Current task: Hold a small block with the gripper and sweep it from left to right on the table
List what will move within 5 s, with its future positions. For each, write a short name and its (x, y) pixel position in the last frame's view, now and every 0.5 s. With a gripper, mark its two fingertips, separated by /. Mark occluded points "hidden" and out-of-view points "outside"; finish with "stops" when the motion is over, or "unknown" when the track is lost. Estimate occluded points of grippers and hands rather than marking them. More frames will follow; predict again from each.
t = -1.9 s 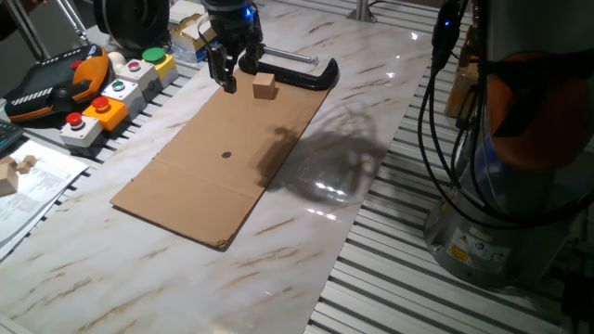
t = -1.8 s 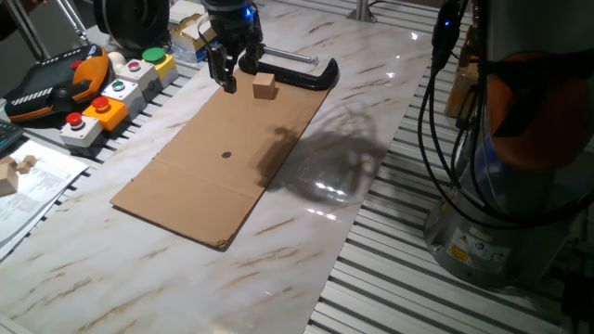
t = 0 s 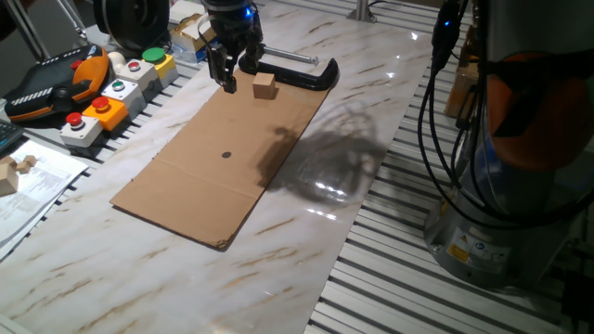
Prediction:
gripper: (231, 90)/(253, 66) (231, 90)/(253, 66) (231, 90)/(253, 66) (236, 89)/(248, 71) (241, 85)/(245, 79) (247, 82)/(247, 82) (251, 83)/(251, 83) (257, 85)/(257, 85) (263, 84)/(263, 84) stops

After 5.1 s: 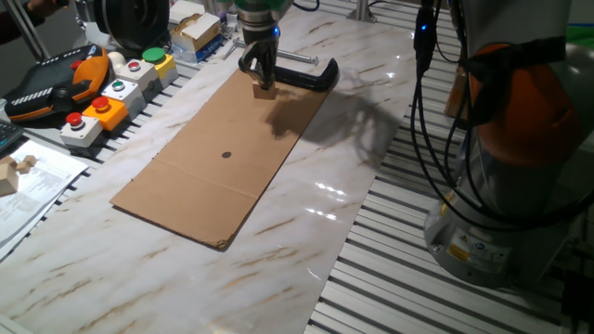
gripper: (266, 86)/(266, 86) (266, 86)/(266, 86) (266, 86)/(266, 86) (265, 82)/(265, 82) (263, 79)/(263, 79) (263, 78)/(263, 78) (263, 76)/(263, 76) (261, 75)/(261, 75) (261, 74)/(261, 74) (260, 76)/(264, 69) (258, 80)/(267, 64)

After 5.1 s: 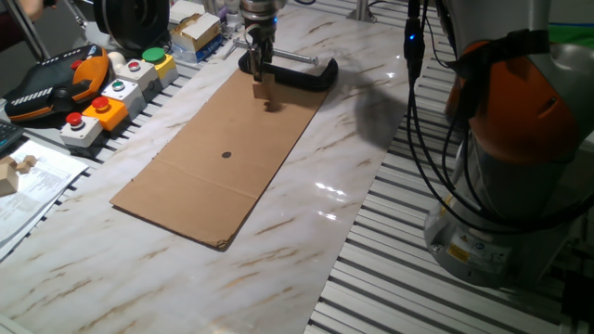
gripper: (258, 79)/(267, 64) (258, 83)/(268, 64) (259, 87)/(268, 69) (259, 89)/(267, 71) (259, 91)/(267, 73) (260, 91)/(267, 74) (261, 91)/(266, 78) stops

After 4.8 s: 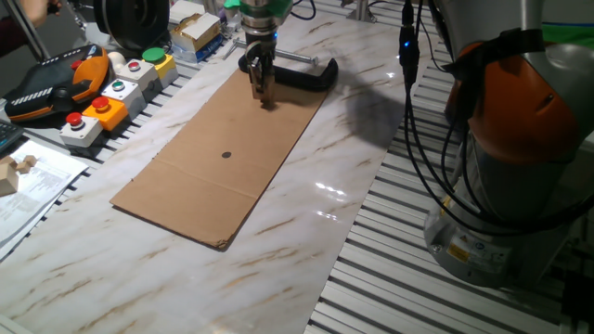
small wooden block: (263, 89) (262, 91) (261, 92) (260, 93) (259, 95) (258, 95) (257, 97) (255, 99) (254, 101) stops
gripper: (260, 91)/(266, 80) (259, 92)/(266, 81) (258, 92)/(265, 81) (257, 93)/(265, 82) (255, 95)/(264, 84) (254, 96)/(263, 85) (253, 98)/(262, 86) (251, 99)/(260, 88) (250, 101)/(259, 89) stops

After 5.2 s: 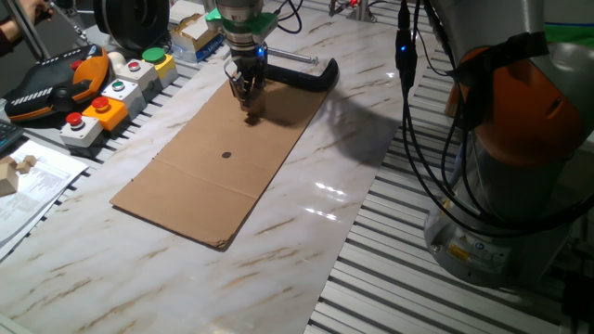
small wooden block: (252, 105) (251, 107) (250, 109) (249, 110) (248, 111) (247, 113) (246, 115) (245, 117) stops
gripper: (247, 104)/(257, 93) (246, 106)/(256, 94) (244, 108)/(255, 96) (243, 110)/(254, 98) (242, 111)/(253, 99) (242, 112)/(253, 100) (241, 113)/(252, 101) (239, 115)/(250, 103) stops

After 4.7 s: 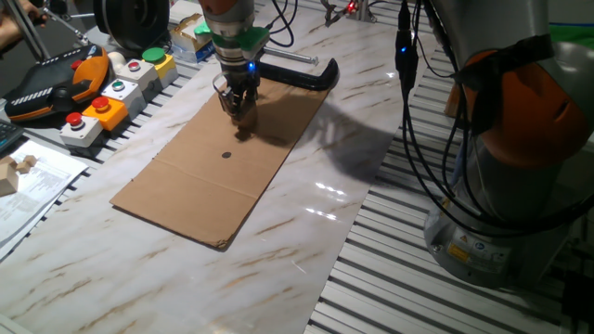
small wooden block: (244, 119) (243, 120) (244, 120) (244, 119) (244, 119) (243, 119) (241, 121) (239, 122) (237, 125) (235, 127) (233, 129)
gripper: (238, 118)/(249, 105) (238, 118)/(249, 105) (238, 118)/(249, 105) (238, 118)/(249, 106) (237, 117)/(250, 106) (237, 118)/(249, 106) (235, 118)/(247, 107) (233, 120)/(244, 108) (230, 122)/(242, 110) stops

